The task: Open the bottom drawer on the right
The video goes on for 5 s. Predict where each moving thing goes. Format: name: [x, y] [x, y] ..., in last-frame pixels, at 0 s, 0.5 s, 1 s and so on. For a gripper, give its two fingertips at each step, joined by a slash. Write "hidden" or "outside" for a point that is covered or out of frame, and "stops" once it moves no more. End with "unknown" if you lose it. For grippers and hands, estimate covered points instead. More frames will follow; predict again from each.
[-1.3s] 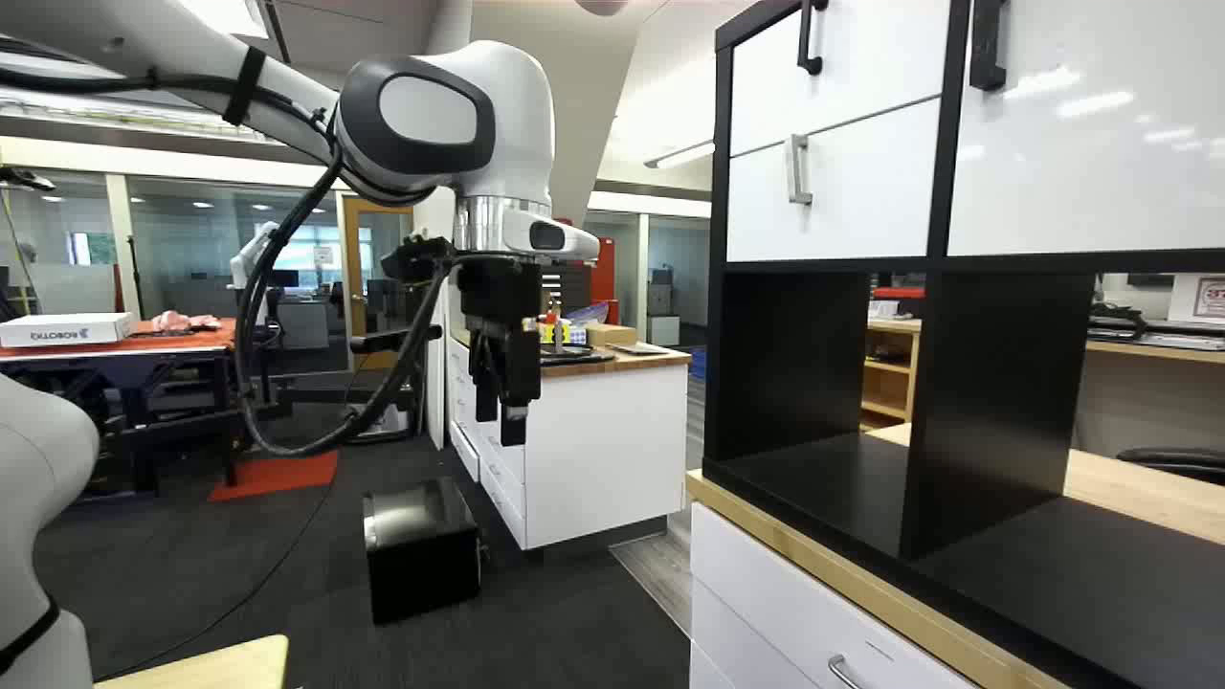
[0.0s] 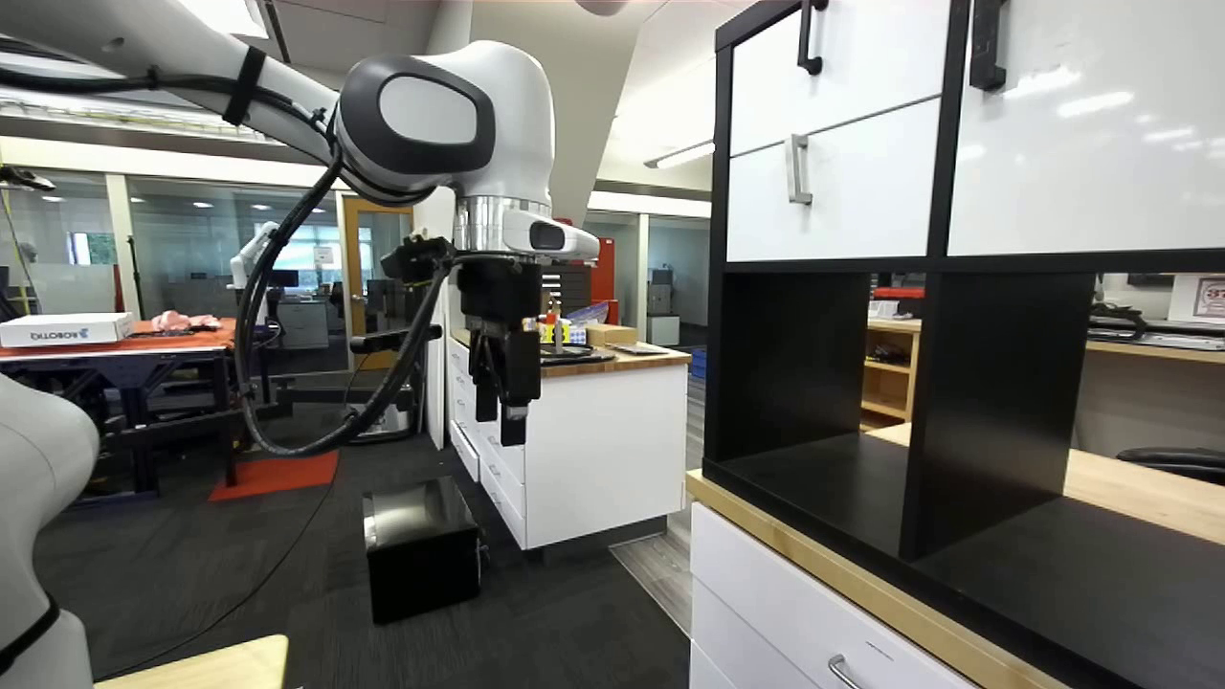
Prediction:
gripper: [514, 443]/[489, 422] [514, 443]/[489, 422] [514, 443]/[489, 422] [539, 418]/[510, 401] [572, 384]/[540, 371] [610, 327]/[575, 321] [640, 276]/[603, 276] [683, 249]/[642, 253] [711, 222]/[671, 230] [724, 176]/[685, 190] [741, 168]/[702, 182]

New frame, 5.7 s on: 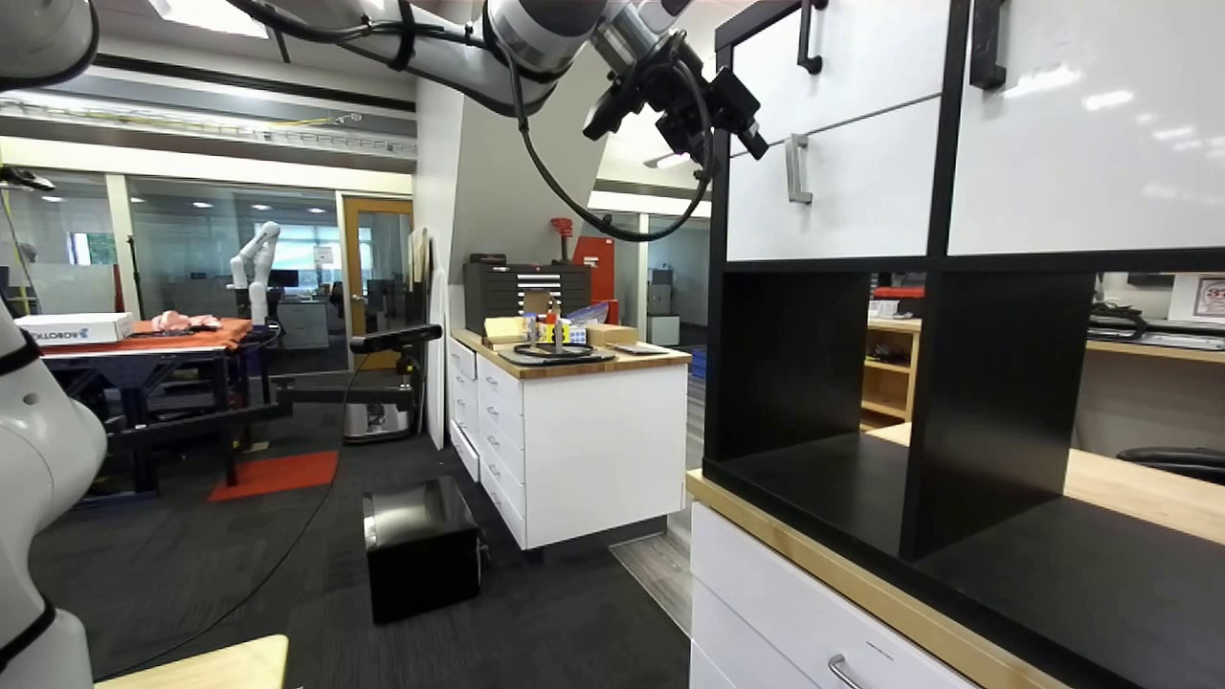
gripper: [762, 155]/[720, 173] [765, 152]/[723, 171] [765, 153]/[723, 171] [774, 163]/[731, 182] [815, 177]/[768, 196] [821, 151]/[774, 172] [814, 157]/[787, 168] [798, 163]/[790, 166] [797, 163]/[789, 166] [786, 160]/[778, 163] [762, 155]/[755, 159]

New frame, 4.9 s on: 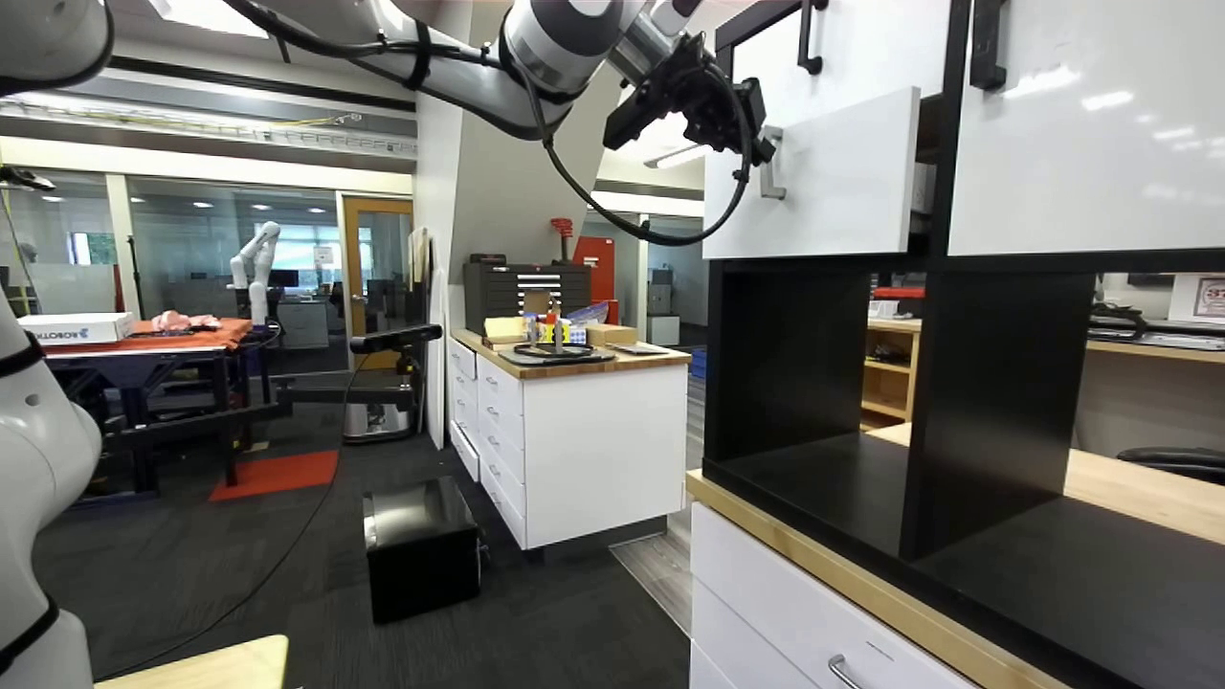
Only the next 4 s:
white drawer with silver handle: [819, 186] [803, 183] [788, 181] [773, 179] [761, 178] stops
gripper: [769, 156]/[762, 160] [739, 152]/[732, 156] [709, 148]/[702, 151] [685, 145]/[679, 148] [666, 142]/[660, 145] [656, 142]/[651, 145] [646, 247]/[634, 250] [616, 282]/[599, 285] [574, 273]/[549, 270]

